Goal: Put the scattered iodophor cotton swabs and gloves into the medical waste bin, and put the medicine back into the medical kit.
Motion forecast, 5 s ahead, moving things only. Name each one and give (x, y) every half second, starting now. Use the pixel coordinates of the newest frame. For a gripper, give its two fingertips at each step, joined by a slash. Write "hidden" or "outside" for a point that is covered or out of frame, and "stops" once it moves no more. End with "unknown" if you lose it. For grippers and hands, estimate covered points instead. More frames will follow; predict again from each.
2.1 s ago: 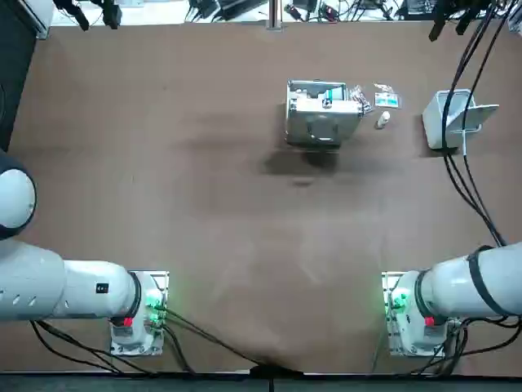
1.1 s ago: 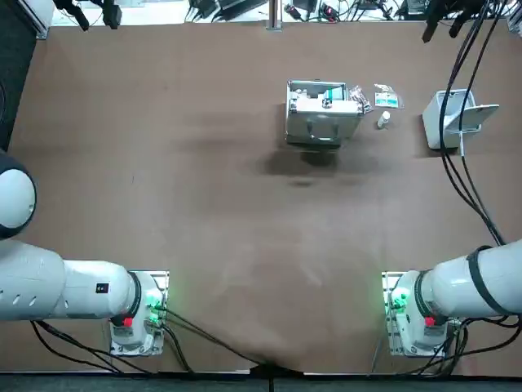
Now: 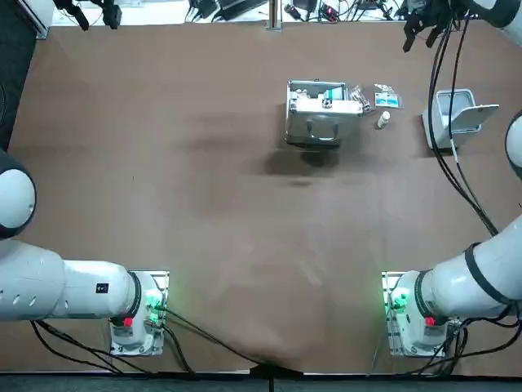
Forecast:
clear packet with blue label: (387, 97) (387, 97) (387, 97) (387, 97) (387, 97) (387, 97) (386, 97) (385, 97) (394, 84) (408, 65) (424, 59)
right gripper: (405, 51)/(429, 47) (401, 64)/(420, 56) (397, 78)/(411, 68) (396, 93)/(405, 84) (396, 102)/(403, 94) (396, 108)/(401, 100) (397, 107)/(400, 105) (399, 103)/(400, 101) (409, 87)/(411, 85) (424, 65)/(426, 63) (440, 59)/(443, 57)

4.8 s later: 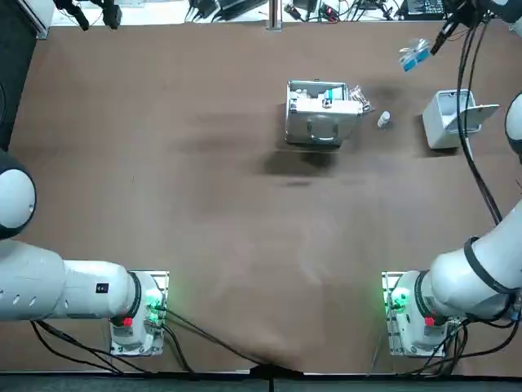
clear packet with blue label: (415, 55) (433, 63) (450, 72) (457, 83) hidden hidden hidden hidden hidden hidden hidden
right gripper: (431, 54)/(434, 52) (449, 64)/(451, 62) (467, 74)/(469, 73) (476, 84)/(478, 82) (472, 95)/(475, 93) (456, 74)/(458, 72) (417, 73)/(423, 64) (389, 85)/(398, 72) (380, 94)/(389, 82) (374, 103)/(382, 91) (369, 111)/(375, 100)

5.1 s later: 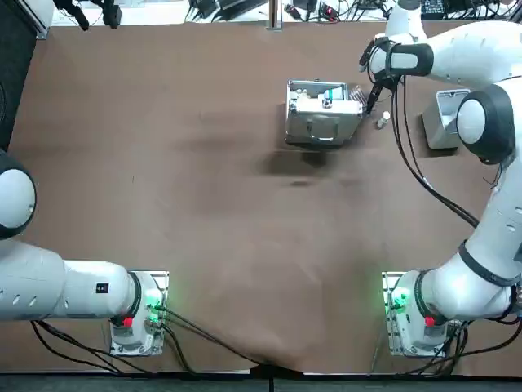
clear cotton swab packet: (360, 100) (360, 100) (360, 100) (360, 99) (364, 94) (372, 82) (396, 65) (436, 64) (458, 82) (463, 91) hidden
right gripper: (368, 113)/(374, 101) (368, 114)/(373, 104) (368, 116)/(372, 108) (368, 117)/(371, 110) (369, 113)/(371, 109) (373, 96)/(375, 94) (396, 74)/(398, 71) (436, 71)/(438, 68) (460, 86)/(463, 84) (466, 94)/(472, 92) (461, 93)/(473, 88)

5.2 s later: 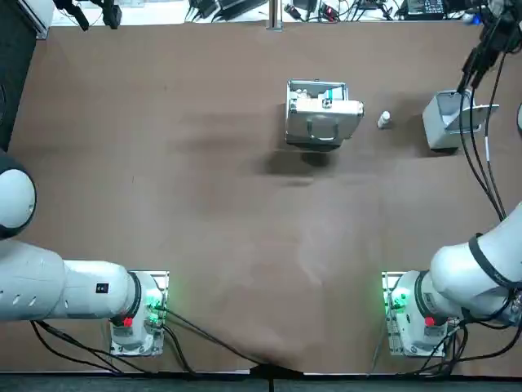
small white medicine bottle: (383, 119) (383, 119) (383, 119) (383, 119) (383, 119) (383, 119) (383, 119) (383, 118) (380, 105) (367, 80) (349, 71)
right gripper: (459, 92)/(474, 87) (426, 86)/(443, 81) (398, 88)/(416, 82) (384, 104)/(403, 99) (379, 115)/(397, 111) (378, 120)/(394, 116) (378, 120)/(391, 118) (379, 120)/(389, 117) (376, 106)/(387, 104) (362, 80)/(374, 78) (343, 72)/(355, 71)

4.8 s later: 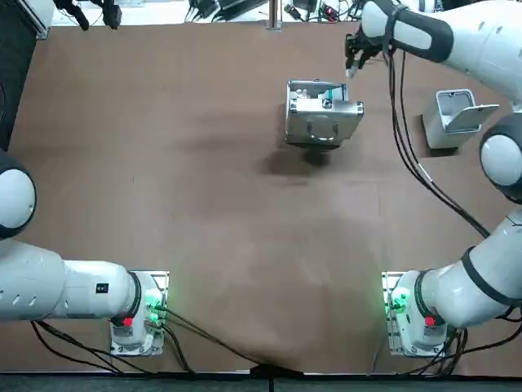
small white medicine bottle: (353, 69) (339, 77) (326, 85) (316, 91) stops
right gripper: (347, 69)/(360, 68) (334, 77)/(346, 77) (321, 86)/(332, 86) (311, 92)/(322, 92) (311, 92)/(322, 92) (310, 92)/(323, 92) (311, 85)/(332, 85) (331, 66)/(352, 68) (366, 49)/(390, 49) (399, 42)/(425, 41) (426, 37)/(454, 34)

